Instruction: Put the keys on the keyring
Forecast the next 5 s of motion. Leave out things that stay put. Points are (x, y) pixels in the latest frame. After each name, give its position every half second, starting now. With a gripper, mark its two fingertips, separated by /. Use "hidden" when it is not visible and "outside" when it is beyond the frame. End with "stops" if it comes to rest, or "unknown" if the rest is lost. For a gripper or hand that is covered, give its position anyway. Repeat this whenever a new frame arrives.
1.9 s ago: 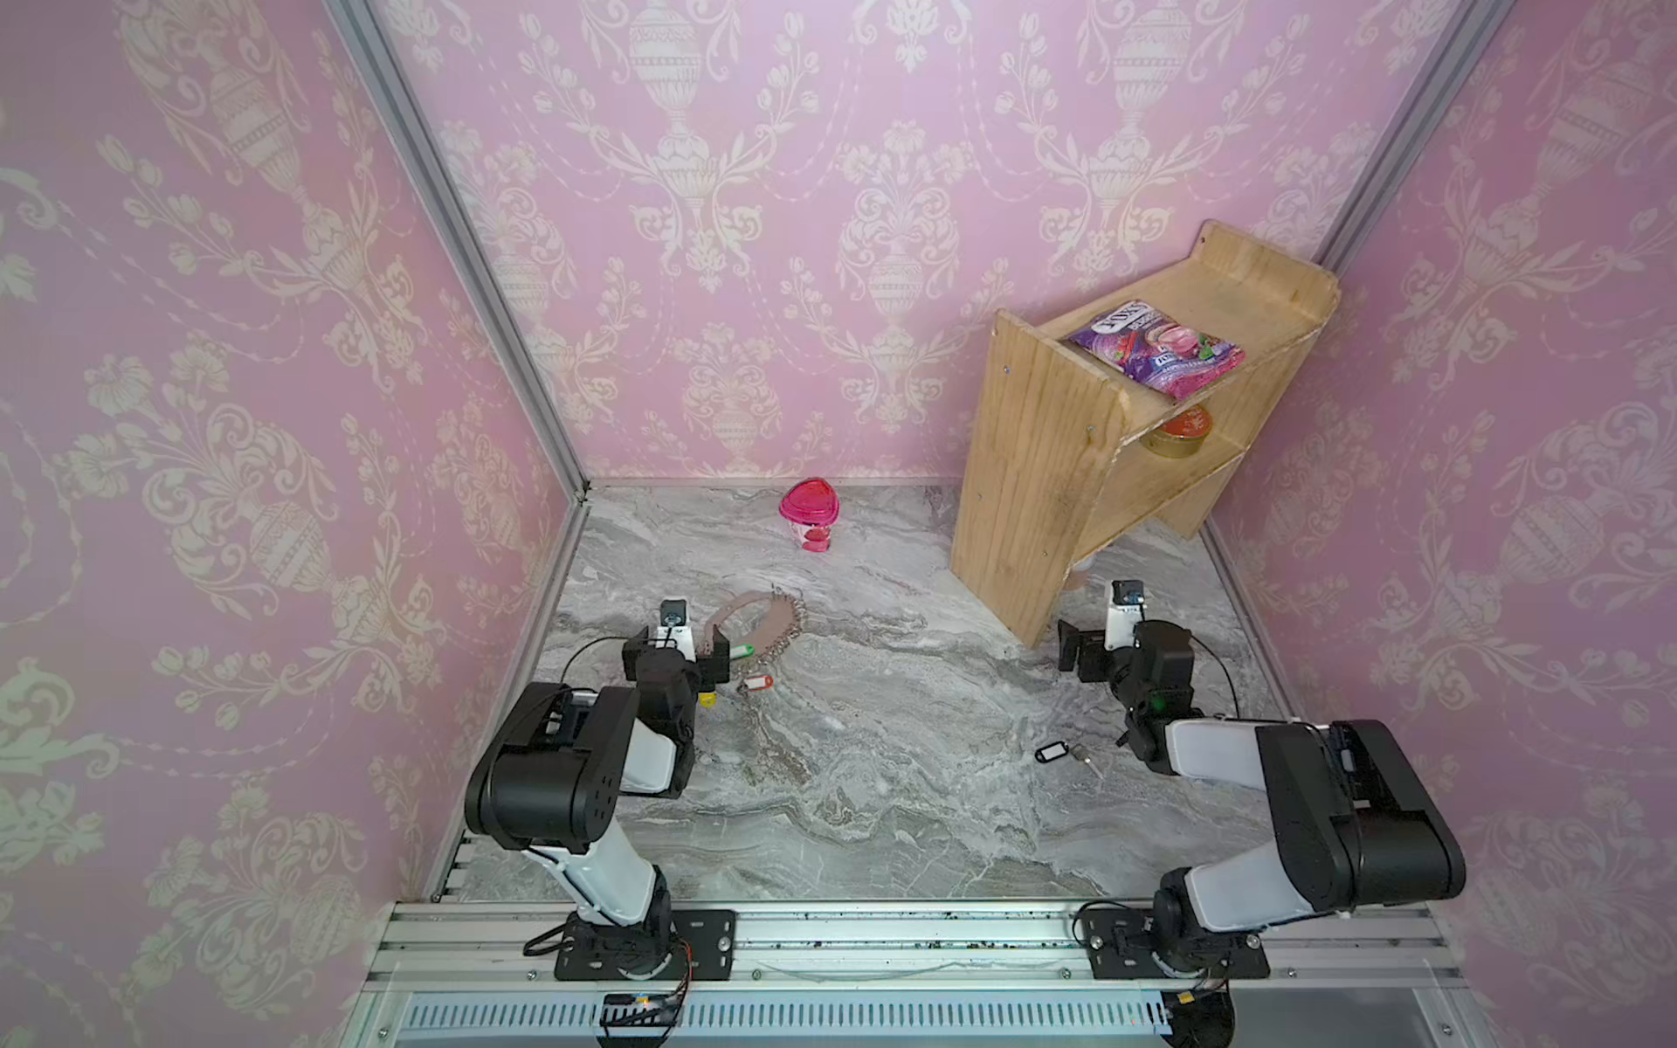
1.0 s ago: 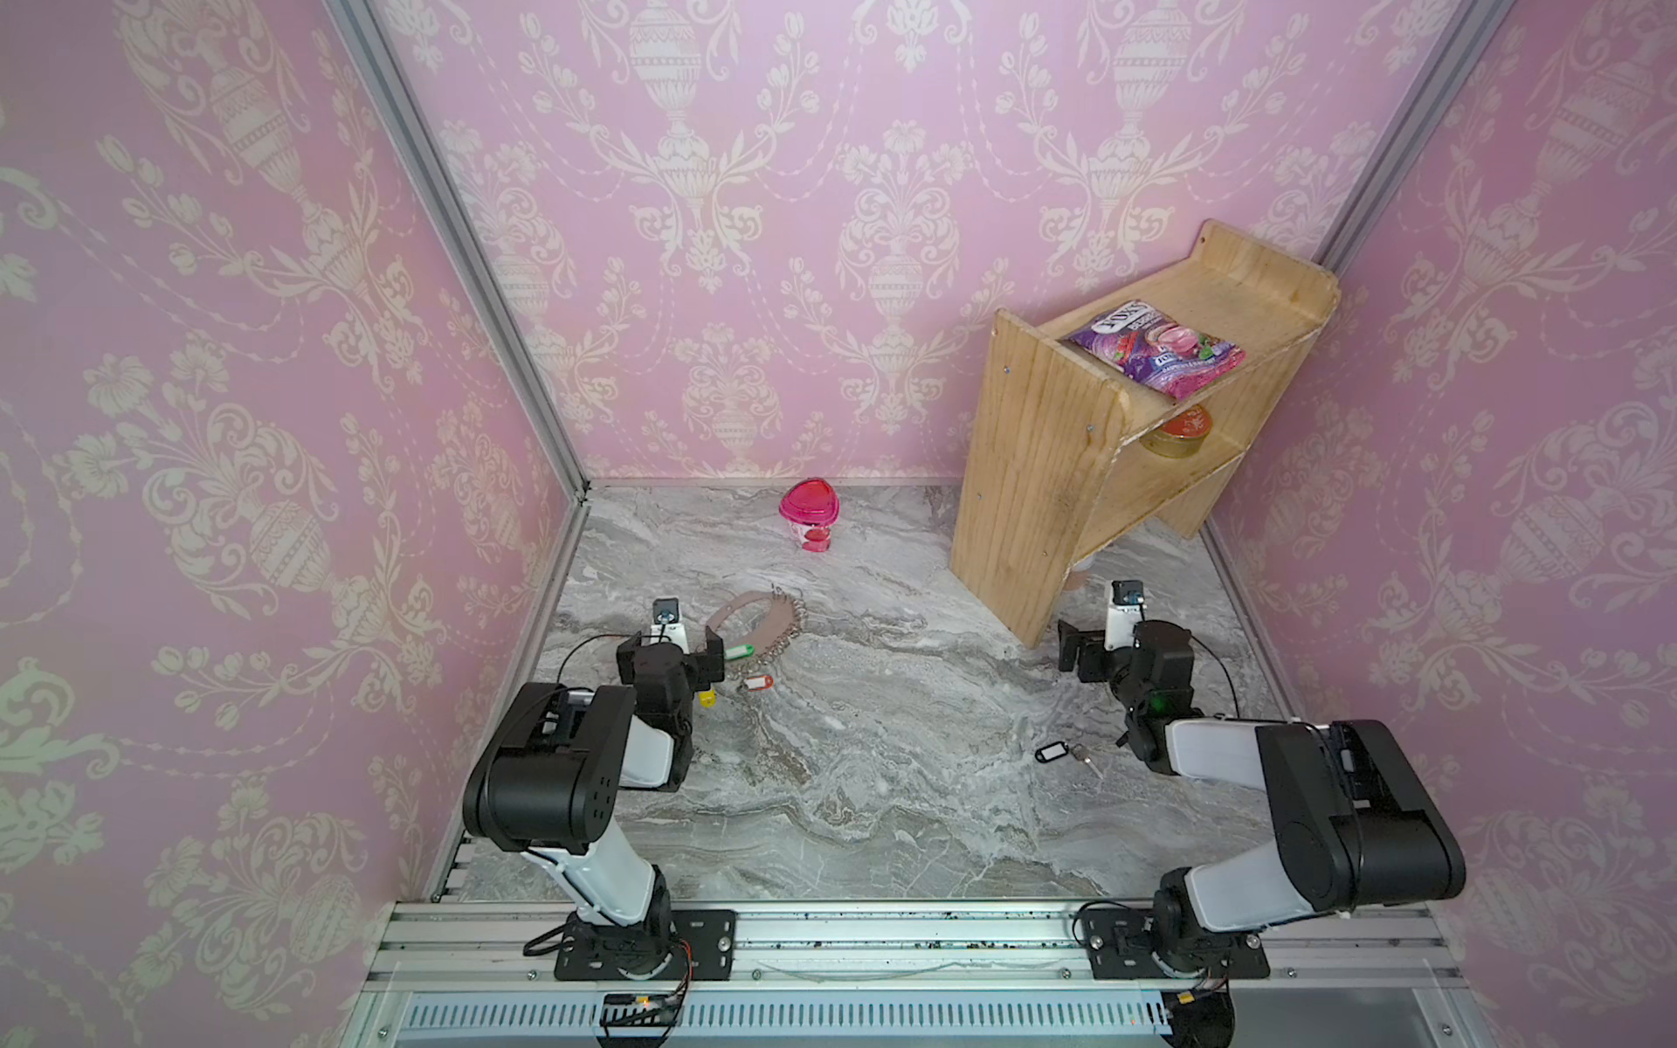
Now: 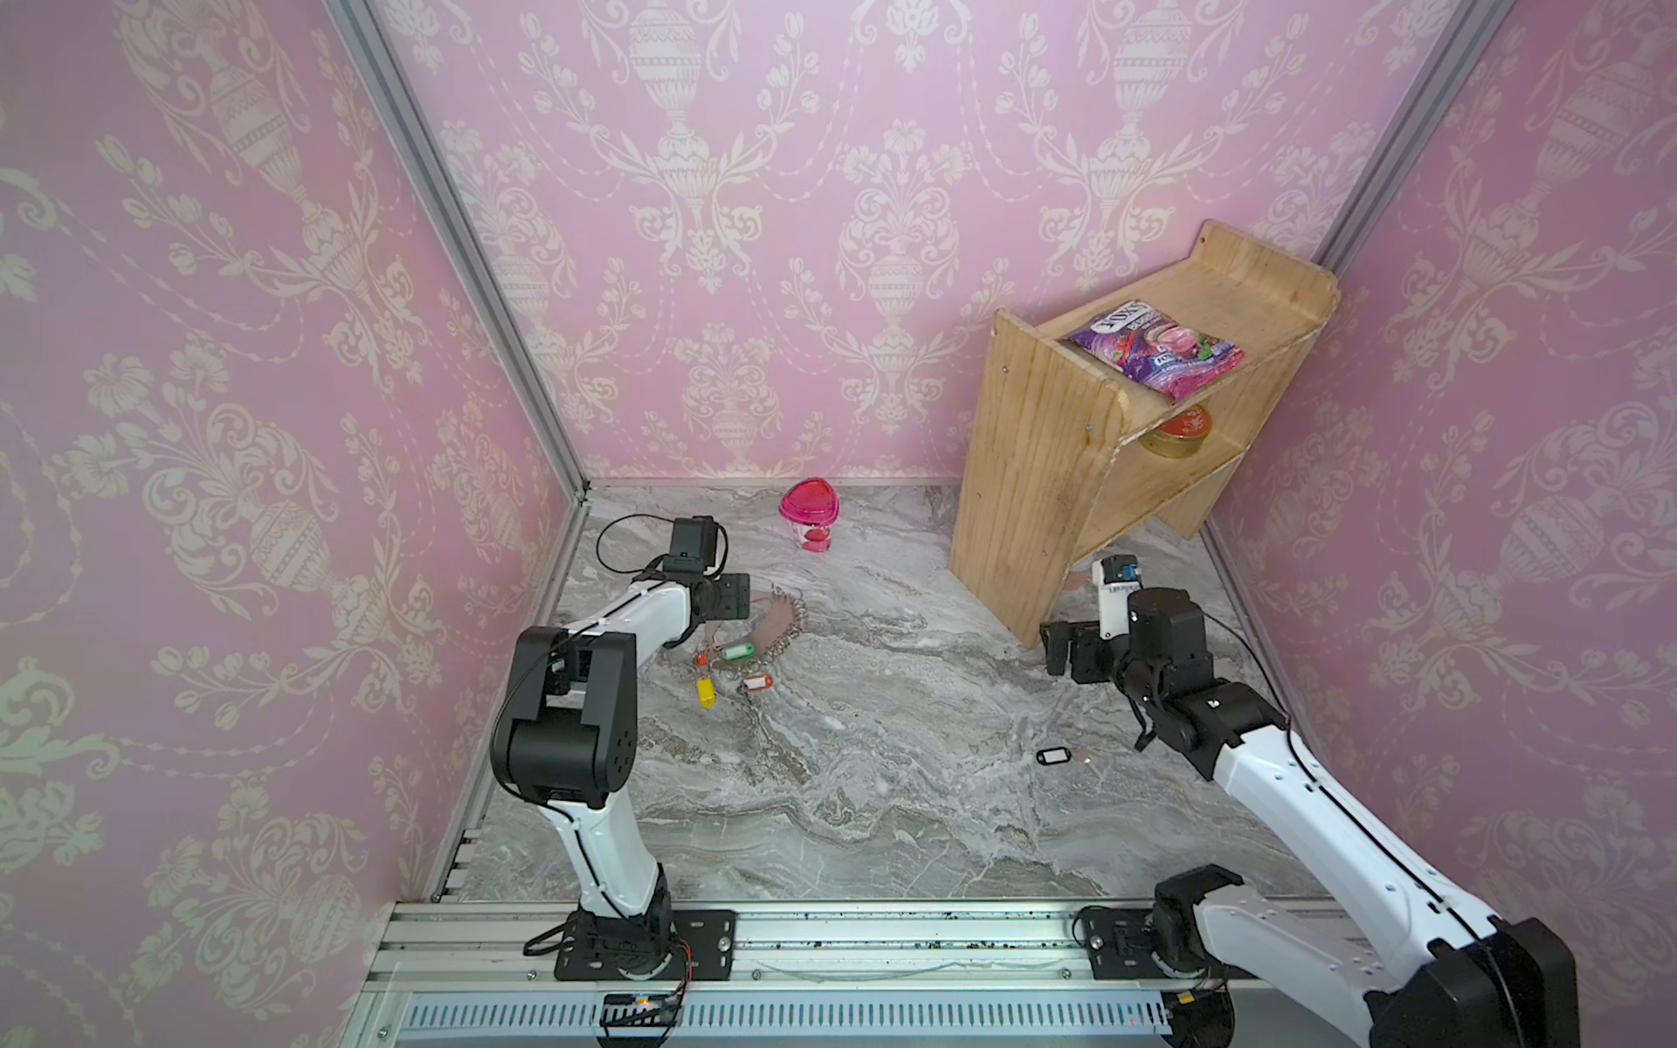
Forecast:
large keyring with coloured tags: (747, 642) (748, 642) (758, 648) (774, 660) stops
robot's left gripper: (685, 598)/(738, 597) (697, 633)/(737, 628) (716, 667)/(754, 659) (753, 699)/(790, 691) (738, 700)/(784, 687) (706, 685)/(748, 661) (701, 669)/(740, 643) stops
robot's right gripper: (1043, 627)/(1109, 622) (1033, 630)/(1099, 624) (1013, 640)/(1077, 629) (983, 652)/(1044, 638) (869, 707)/(918, 673) (794, 711)/(839, 670) (806, 702)/(850, 659) (846, 692)/(890, 653) (799, 690)/(826, 670) (778, 696)/(793, 689) (781, 694)/(794, 689)

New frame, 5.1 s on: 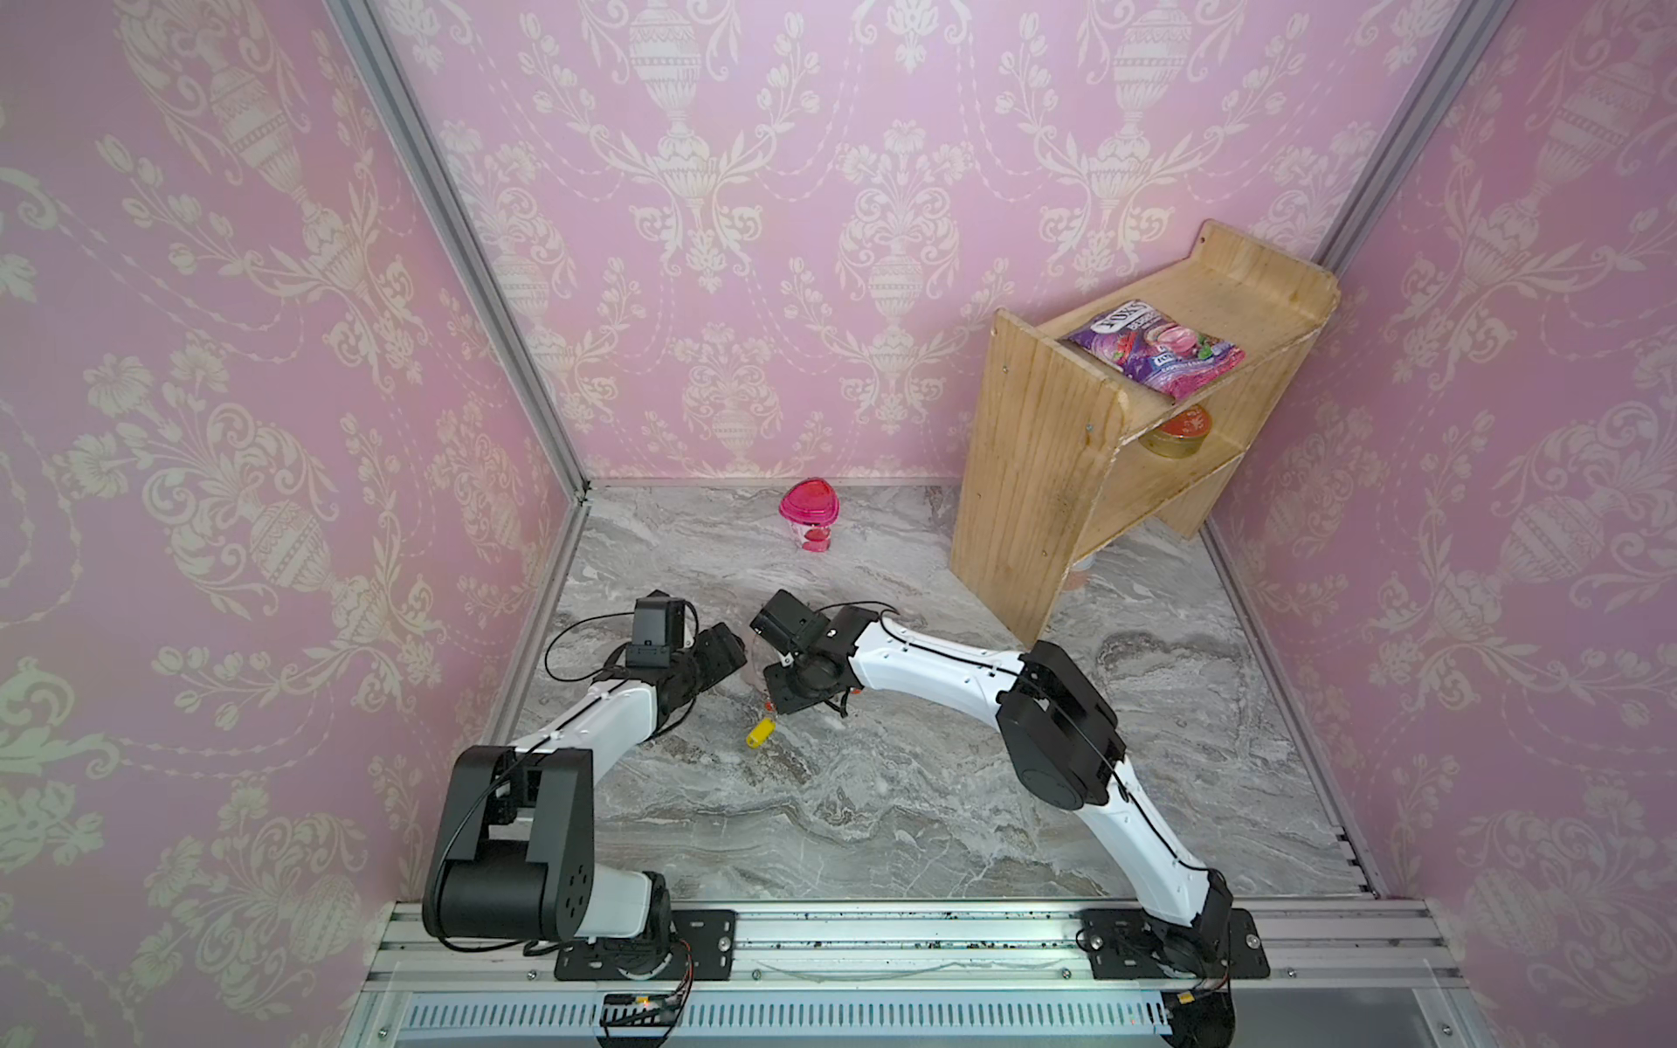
robot's right gripper: (781, 696)/(795, 691) (785, 692)/(798, 687) (787, 691)/(797, 687) (794, 691)/(794, 691) (795, 709)/(805, 703) (774, 728)/(792, 717) (785, 707)/(808, 689) (837, 754)/(846, 726) (828, 741)/(834, 718) (816, 731)/(821, 710) (811, 725)/(816, 702)

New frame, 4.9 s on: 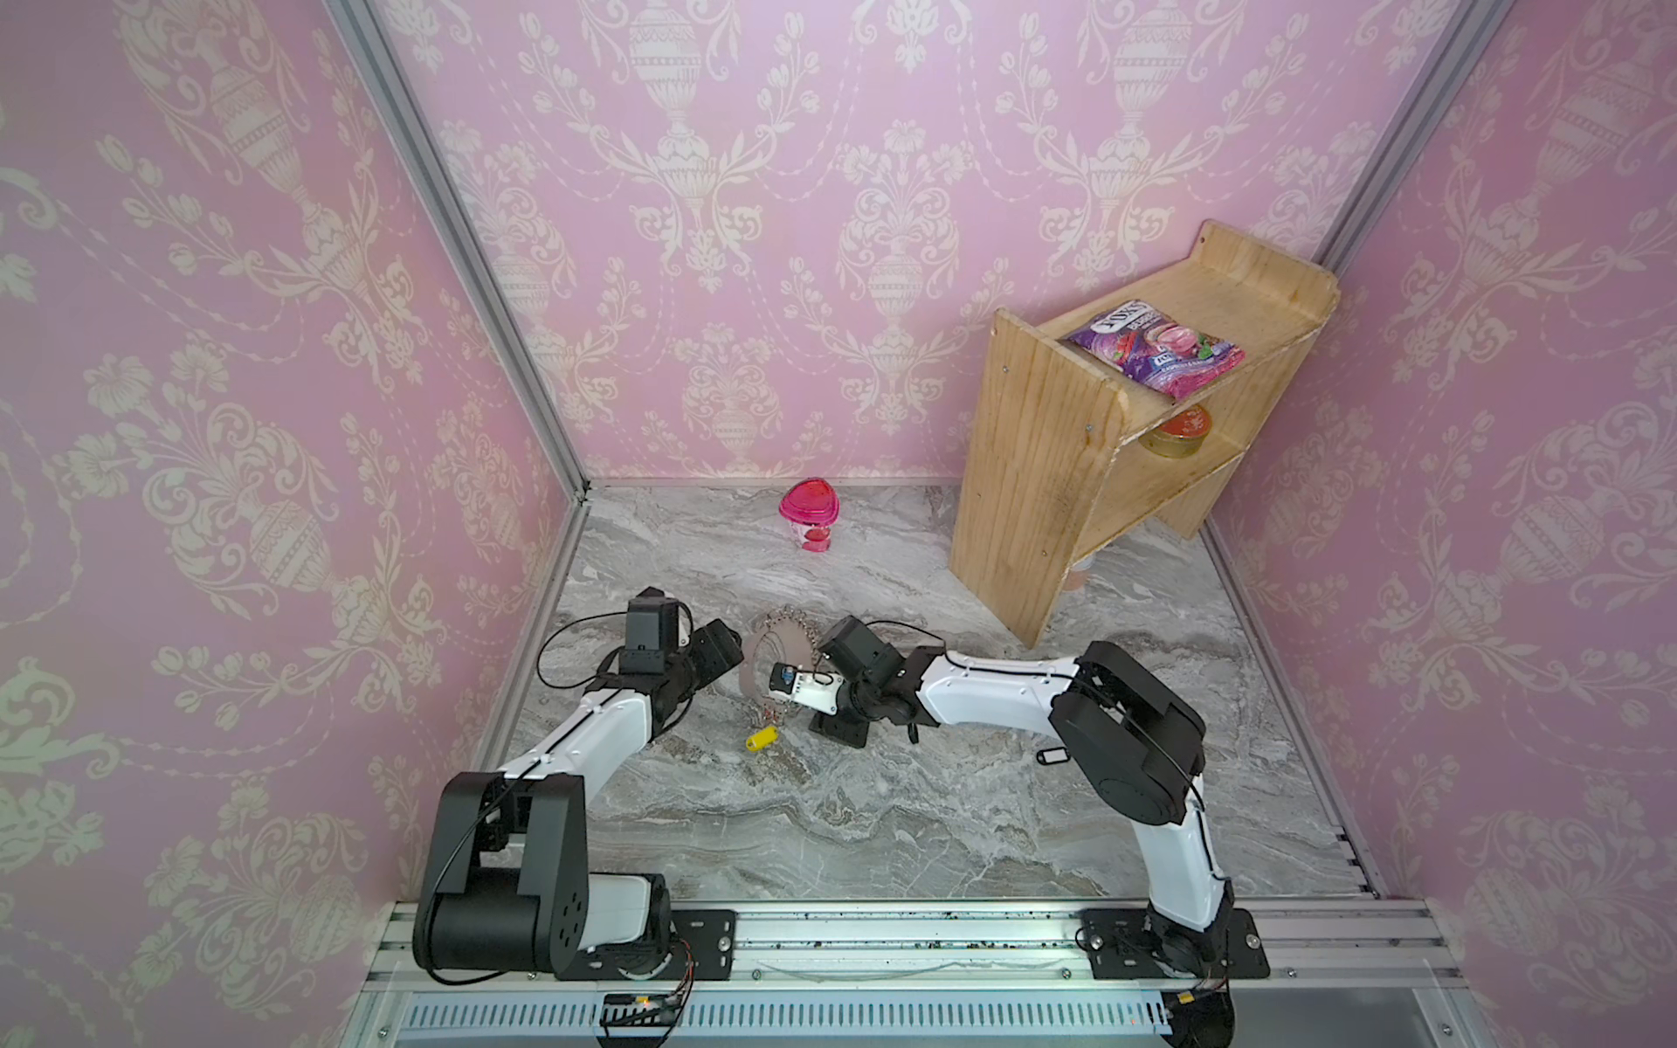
large keyring with coloured tags: (783, 668) (783, 668) (783, 668) (785, 669) (794, 689) (870, 702) (874, 696) (865, 694) (878, 718) stops
robot's left gripper: (698, 664)/(737, 638) (698, 663)/(737, 637) (698, 663)/(737, 637) (697, 659)/(736, 633) (716, 633)/(758, 614) (771, 617)/(807, 614) (835, 619)/(848, 629) (856, 637)/(865, 657) (869, 649)/(874, 664) (875, 662)/(877, 668) (876, 667)/(876, 668)
robot's right gripper: (812, 728)/(817, 704) (806, 719)/(810, 699) (810, 710)/(812, 700) (813, 701)/(813, 701) (819, 696)/(819, 696) (852, 663)/(852, 663) (874, 646)/(874, 646) (882, 656)/(882, 656) stops

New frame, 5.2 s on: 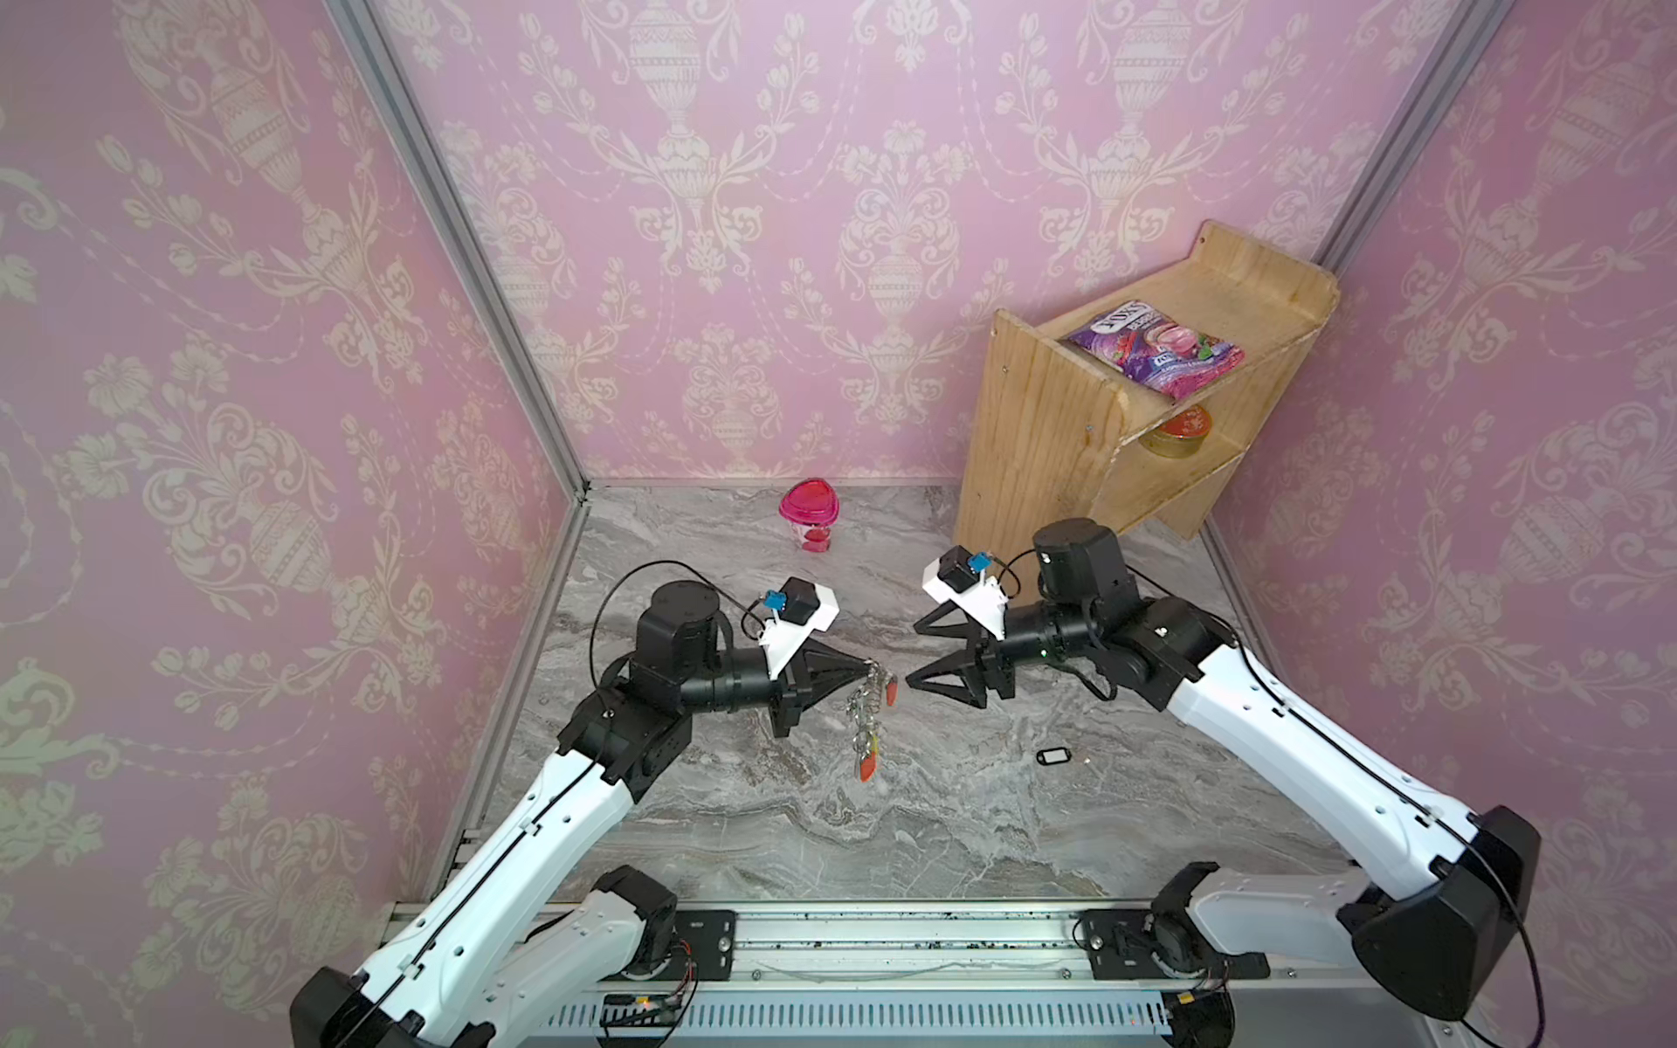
large keyring with coloured tags: (870, 718) (886, 736) (866, 745) (869, 754) (870, 753) (878, 754) (884, 753) (866, 753) (871, 753) (883, 747) (896, 733)
robot's left gripper: (867, 668)/(867, 669) (865, 692)/(865, 694) (865, 701)/(866, 702) (868, 706)/(868, 707) (870, 709)/(870, 710) (871, 711)/(872, 713) (871, 710)/(871, 711) (871, 710)/(871, 711) (871, 708)/(872, 710) (872, 708)/(872, 710) (865, 672)/(872, 695)
robot's right gripper: (908, 679)/(916, 631) (902, 691)/(914, 626) (884, 724)/(888, 660) (889, 703)/(891, 682) (883, 717)/(884, 694) (879, 717)/(879, 700) (878, 716)/(878, 708) (877, 720)/(877, 707) (877, 713)/(877, 704) (877, 710)/(877, 710) (902, 684)/(902, 684)

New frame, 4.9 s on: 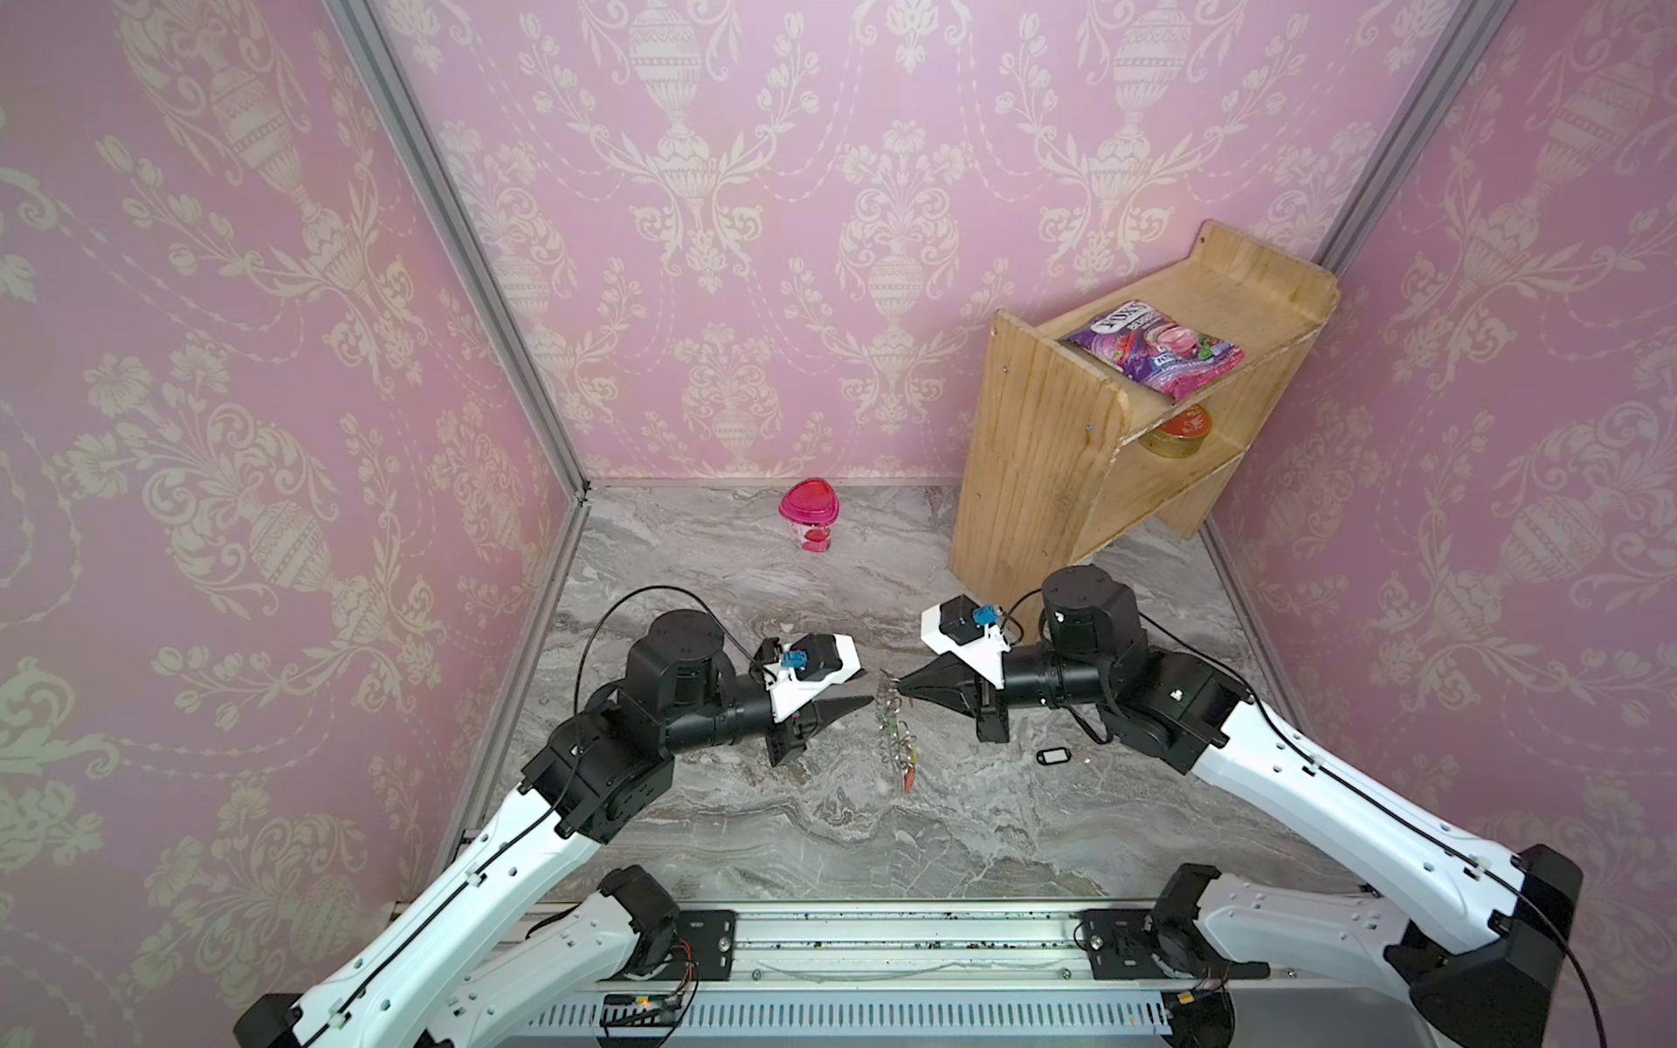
robot's left gripper: (863, 674)/(871, 699) (885, 661)/(890, 677) (894, 664)/(898, 680) (901, 668)/(902, 673) (902, 671)/(903, 674) (905, 669)/(906, 672) (904, 664)/(907, 676) (906, 673)/(906, 675) (898, 680)/(898, 682) (884, 687)/(884, 689) (860, 711)/(861, 712)
robot's right gripper: (898, 687)/(898, 687) (911, 675)/(911, 675) (912, 668)/(912, 668) (912, 671)/(912, 671) (912, 672)/(912, 672) (911, 675)/(911, 675) (916, 674)/(916, 674) (916, 684)/(917, 666) (936, 716)/(938, 664) (949, 722)/(977, 655) (974, 730)/(1035, 725)

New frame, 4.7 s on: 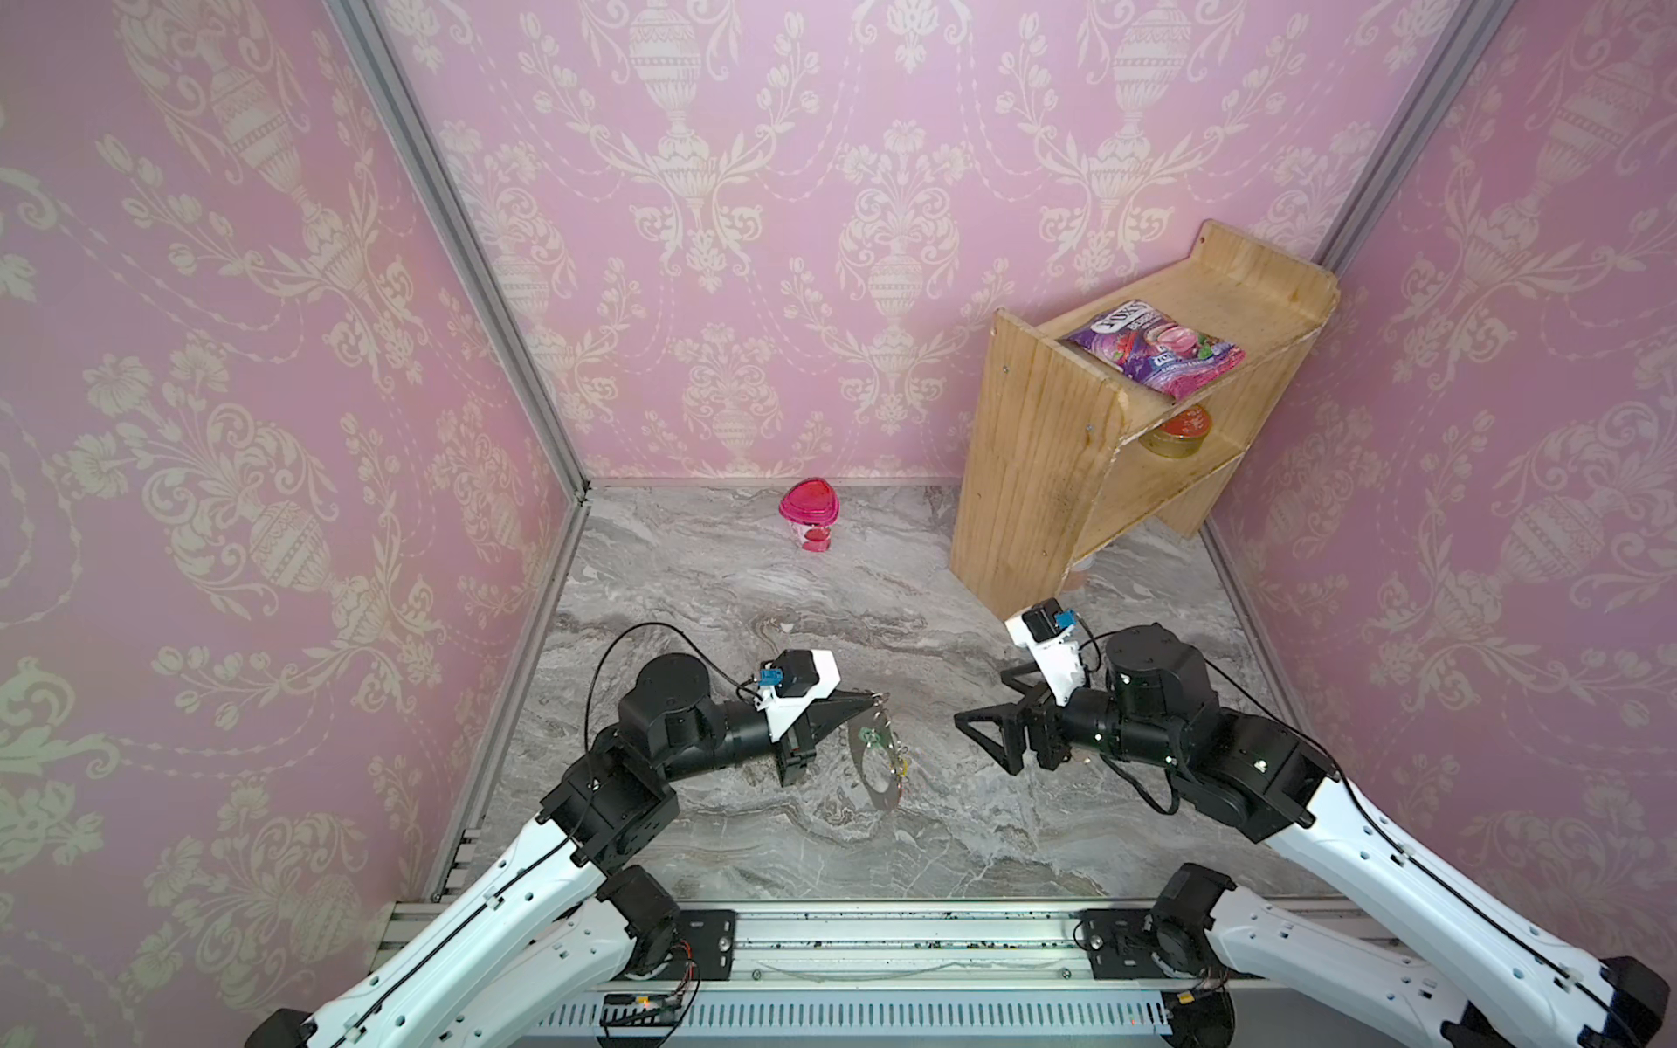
large keyring with coloured tags: (875, 752) (870, 756) (870, 754) (877, 750) (880, 749) (876, 751) (873, 752) (877, 750) (891, 730) (908, 707) (922, 707)
key with black tag: (1061, 757) (1061, 757) (1061, 757) (1061, 757) (1061, 757) (1061, 757) (1059, 755) (1025, 744) (1009, 732) (1000, 720) (988, 715)
robot's left gripper: (871, 700)/(872, 702) (859, 709)/(860, 711) (866, 711)/(867, 712) (867, 711)/(867, 712) (867, 711)/(867, 713) (867, 711)/(867, 713) (866, 711)/(867, 712) (866, 711)/(866, 712) (881, 675)/(882, 677) (906, 646)/(907, 648) (917, 660)/(917, 662)
robot's right gripper: (956, 718)/(1000, 679) (1015, 738)/(1077, 756) (1070, 739)/(1098, 763) (1059, 735)/(1079, 754) (1064, 741)/(1078, 753) (1065, 744)/(1074, 752) (1070, 748)/(1070, 748) (1042, 740)/(1042, 740) (998, 692)/(998, 692) (1006, 704)/(1006, 704) (993, 711)/(993, 711)

